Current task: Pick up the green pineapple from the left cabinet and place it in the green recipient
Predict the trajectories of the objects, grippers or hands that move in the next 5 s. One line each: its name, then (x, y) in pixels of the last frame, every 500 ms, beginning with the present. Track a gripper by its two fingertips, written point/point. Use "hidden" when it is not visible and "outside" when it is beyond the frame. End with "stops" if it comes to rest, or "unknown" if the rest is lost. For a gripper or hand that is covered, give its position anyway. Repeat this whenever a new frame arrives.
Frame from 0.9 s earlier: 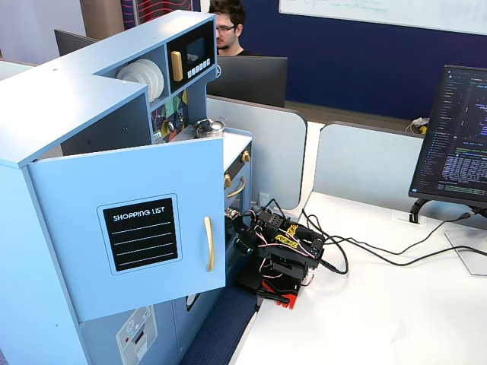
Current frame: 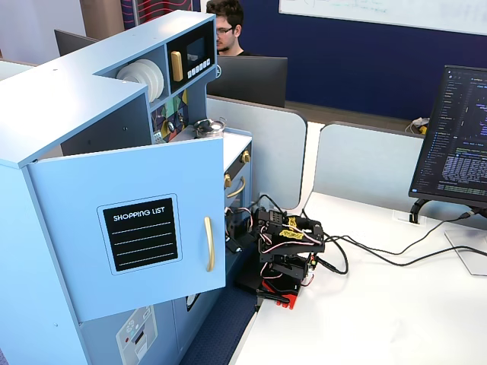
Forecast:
black robot gripper: (196, 248)/(198, 243) (191, 237)/(193, 230) (181, 240)/(184, 225) (169, 248)/(172, 227) (155, 248)/(158, 228) (146, 246)/(149, 228) (141, 243)/(143, 233) (150, 235)/(152, 224) (158, 227)/(161, 216) (189, 178)/(193, 169) (172, 143)/(179, 136)

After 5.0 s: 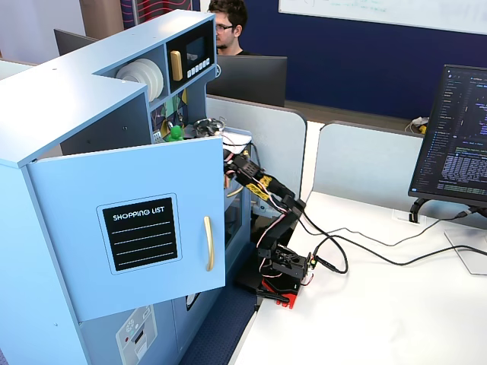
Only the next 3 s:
green toy pineapple: (175, 137) (165, 142) (158, 145) hidden hidden hidden hidden
black robot gripper: (172, 143)/(179, 136) (161, 148)/(169, 140) (158, 152)/(168, 142) (176, 166)/(185, 155) (199, 212)/(204, 205) (205, 241)/(208, 237) (208, 246)/(211, 242)

